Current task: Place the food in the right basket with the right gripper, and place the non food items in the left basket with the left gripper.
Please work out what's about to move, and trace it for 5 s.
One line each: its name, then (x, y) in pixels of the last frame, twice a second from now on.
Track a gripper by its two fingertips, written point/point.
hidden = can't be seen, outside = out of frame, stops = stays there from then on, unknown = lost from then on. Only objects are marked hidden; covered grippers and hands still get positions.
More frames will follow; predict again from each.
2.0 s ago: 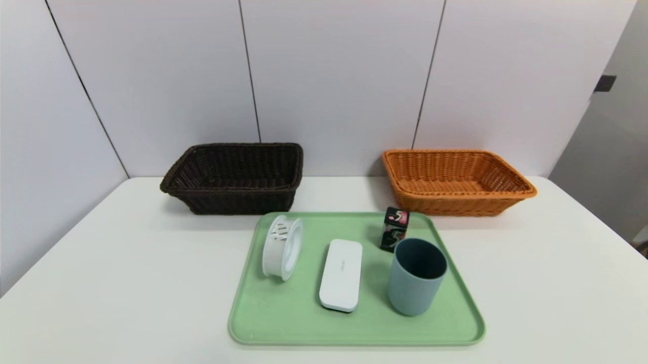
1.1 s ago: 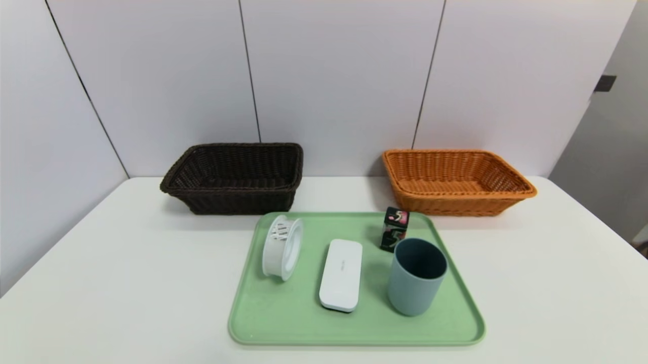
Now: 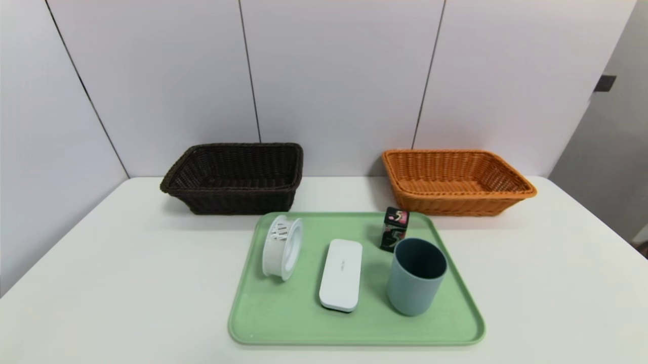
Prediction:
white round plastic spool: (282, 248) (282, 248) (282, 248) (282, 248) (282, 248) (282, 248) (282, 248) (282, 248) (282, 248) (281, 242) (258, 200)
robot's left gripper: outside outside/(57, 288) (72, 213)/(127, 216) (177, 189)/(224, 183) (226, 199)/(279, 198) (247, 214)/(304, 208) (256, 228)/(312, 219) (262, 244)/(316, 238) (268, 251)/(307, 247) (276, 244)/(293, 243) (261, 215)/(279, 213)
robot's right gripper: outside outside (625, 263)/outside (559, 247)/(595, 230) (529, 245)/(567, 230) (516, 247)/(556, 236) (511, 247)/(551, 237) (511, 252)/(551, 242) (513, 254)/(554, 245) stops

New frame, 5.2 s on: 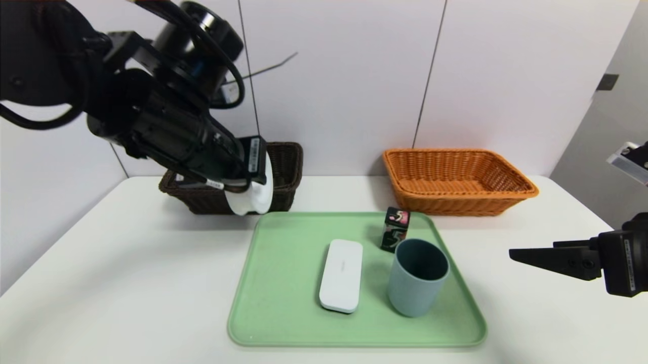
white round plastic spool: (249, 182) (221, 160) (204, 154) (205, 170) (205, 170) (205, 170) (205, 170) hidden (205, 170) stops
robot's left gripper: (242, 176)/(260, 174) (207, 130)/(222, 130) (195, 155)/(208, 155) (189, 163)/(215, 163) (171, 136)/(210, 135) (177, 121)/(225, 116) (237, 170)/(291, 160) (276, 214)/(333, 215) (294, 240)/(348, 246) (305, 248)/(358, 257) (313, 259)/(367, 271)
robot's right gripper: (514, 256)/(555, 247) (515, 256)/(556, 247) (520, 269)/(560, 258) (523, 271)/(564, 259) (526, 271)/(566, 259) (527, 267)/(568, 258) (527, 269)/(568, 260) (527, 274)/(568, 265) (527, 277)/(568, 268) stops

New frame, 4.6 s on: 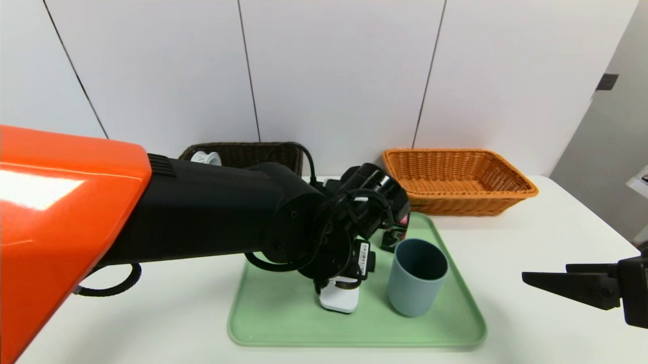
flat white case: (341, 275) (341, 275) (341, 275) (340, 274) (332, 264) (307, 229) (264, 178) (251, 157) (250, 151) (251, 156) (253, 173)
robot's left gripper: (308, 251)/(362, 261) (314, 260)/(367, 272) (317, 263)/(369, 275) (328, 268)/(358, 275) (320, 258)/(351, 263) (288, 216)/(320, 219) (248, 165)/(277, 171) (238, 146)/(260, 160) (243, 140)/(259, 157) (247, 150)/(262, 166) (242, 150)/(263, 172)

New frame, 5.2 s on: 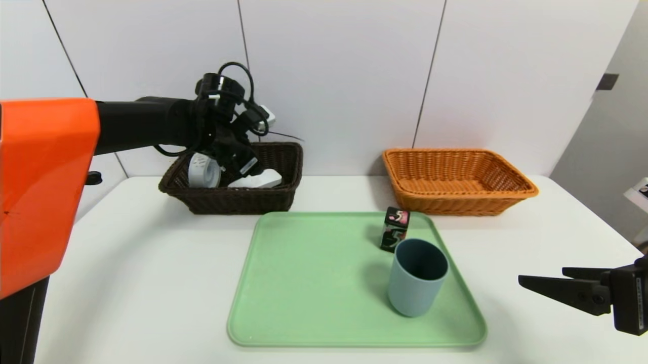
robot's left gripper: (238, 145)/(261, 168) (227, 129)/(264, 146) (264, 139)/(312, 140) (300, 157)/(357, 157) (314, 198)/(378, 208) (323, 241)/(385, 282) (369, 258)/(423, 322) (376, 252)/(417, 305) (393, 238)/(433, 285) (409, 248)/(450, 295) (420, 256)/(448, 288)
robot's right gripper: (523, 282)/(564, 272) (526, 278)/(567, 268) (536, 257)/(579, 253) (538, 256)/(580, 253) (542, 257)/(586, 254) (542, 259)/(586, 256) (543, 266)/(587, 263) (554, 272)/(602, 269) (555, 274)/(603, 272) (555, 278)/(605, 276) (559, 282)/(609, 280)

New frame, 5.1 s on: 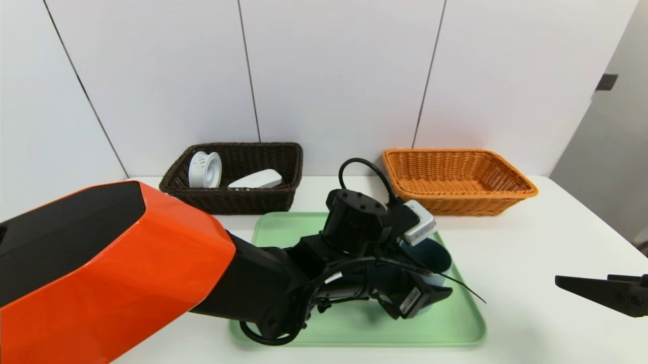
blue-grey cup: (421, 274) (409, 224) (324, 136) (289, 139) (259, 144) (263, 168) (264, 169) (267, 171) stops
robot's left gripper: (420, 255)/(448, 287) (401, 201)/(433, 226) (318, 124)/(348, 134) (259, 116)/(286, 122) (253, 133)/(279, 138) (255, 148)/(285, 154) (248, 139)/(282, 145) (219, 106)/(259, 110) (195, 109)/(240, 105) (220, 178)/(270, 178) (251, 213)/(304, 229)
robot's right gripper: (559, 283)/(609, 280) (565, 284)/(615, 282) (567, 287)/(617, 284) (566, 291)/(616, 288) (565, 295)/(615, 292) (565, 297)/(615, 293) (565, 296)/(615, 292) (570, 296)/(620, 292) (574, 292)/(623, 288) (556, 276)/(603, 268) (529, 258)/(571, 249)

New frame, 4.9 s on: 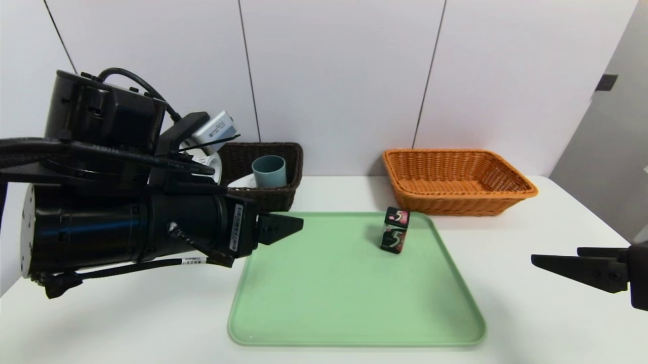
black chewing gum box: (395, 230) (395, 230) (395, 230) (395, 230) (395, 230) (395, 230) (395, 230) (402, 215) (414, 186) (432, 149) (441, 154)
robot's left gripper: (247, 208)/(300, 222) (257, 229)/(309, 253) (259, 233)/(311, 257) (260, 236)/(312, 260) (264, 236)/(315, 259) (266, 239)/(317, 263) (266, 241)/(317, 264) (268, 239)/(318, 261) (269, 236)/(320, 258) stops
robot's right gripper: (534, 261)/(577, 253) (485, 227)/(526, 220) (436, 216)/(479, 211) (390, 213)/(442, 214) (376, 219)/(429, 228) (374, 226)/(424, 235) (384, 229)/(410, 234) (388, 225)/(409, 229) (405, 177)/(427, 182) (425, 141)/(445, 145) (438, 154)/(456, 155)

